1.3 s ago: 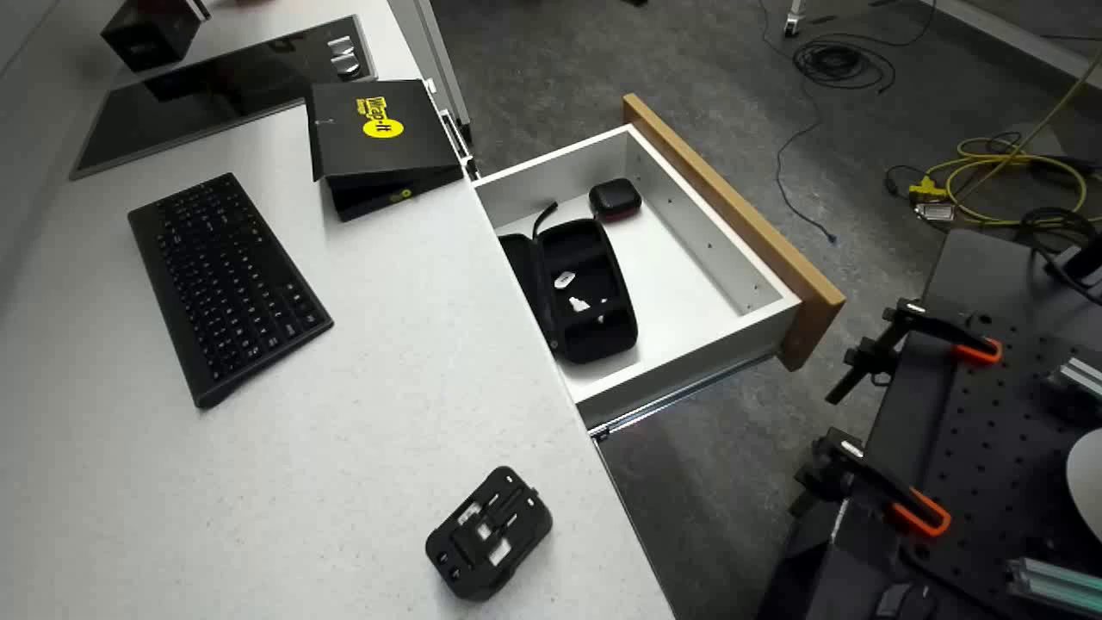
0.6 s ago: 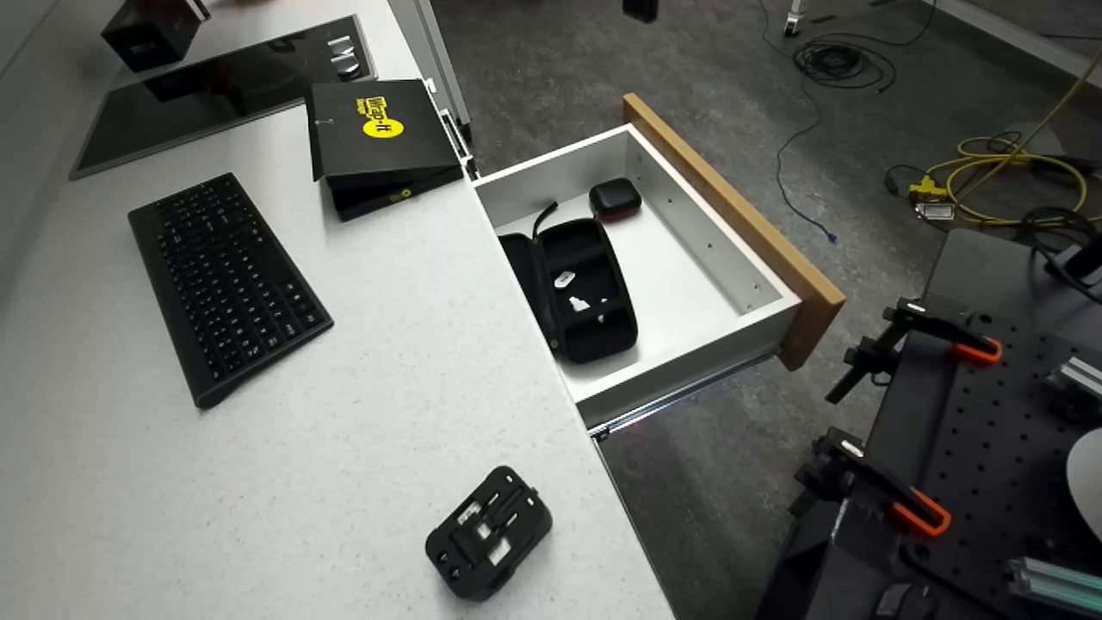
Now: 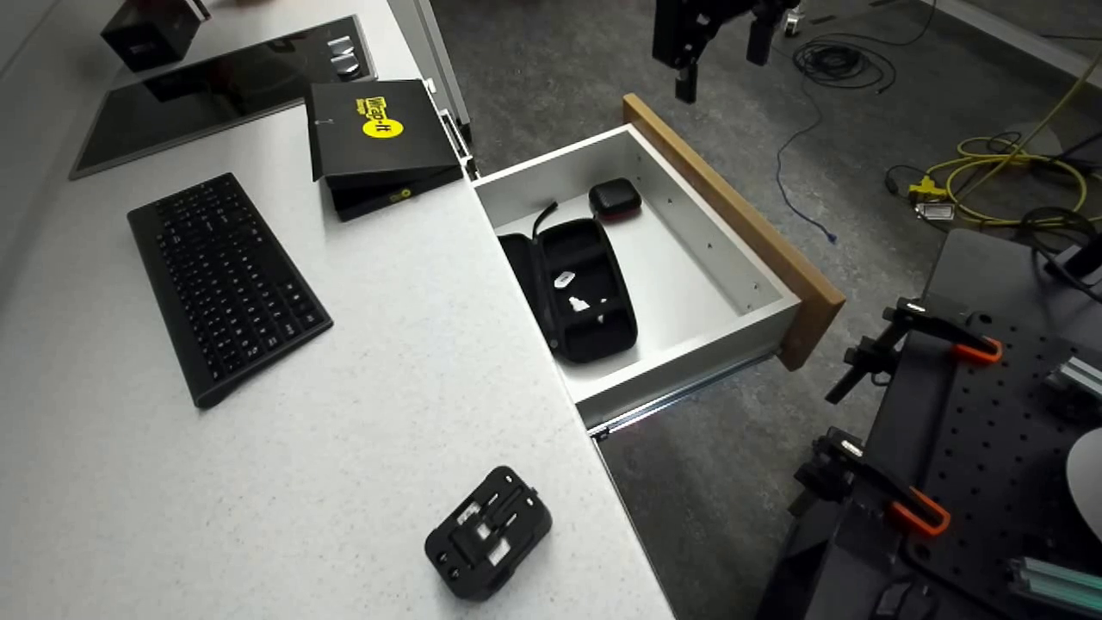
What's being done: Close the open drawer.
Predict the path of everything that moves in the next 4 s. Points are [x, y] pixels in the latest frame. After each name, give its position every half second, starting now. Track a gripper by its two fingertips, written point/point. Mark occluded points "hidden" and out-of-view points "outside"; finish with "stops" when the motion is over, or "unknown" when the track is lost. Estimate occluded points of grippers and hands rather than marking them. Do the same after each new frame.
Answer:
white drawer with wooden front: [641, 269] [641, 269] [641, 269] [638, 269] [621, 276] [570, 296] [476, 332] [405, 358] [394, 362]
black two-finger gripper: [687, 100]/[756, 64] [679, 122]/[746, 94] [694, 139]/[759, 113] [701, 154]/[764, 132] [678, 175]/[737, 157] [625, 204]/[681, 188] [559, 231]/[613, 213] [517, 257]/[568, 238] [515, 267]/[563, 246]

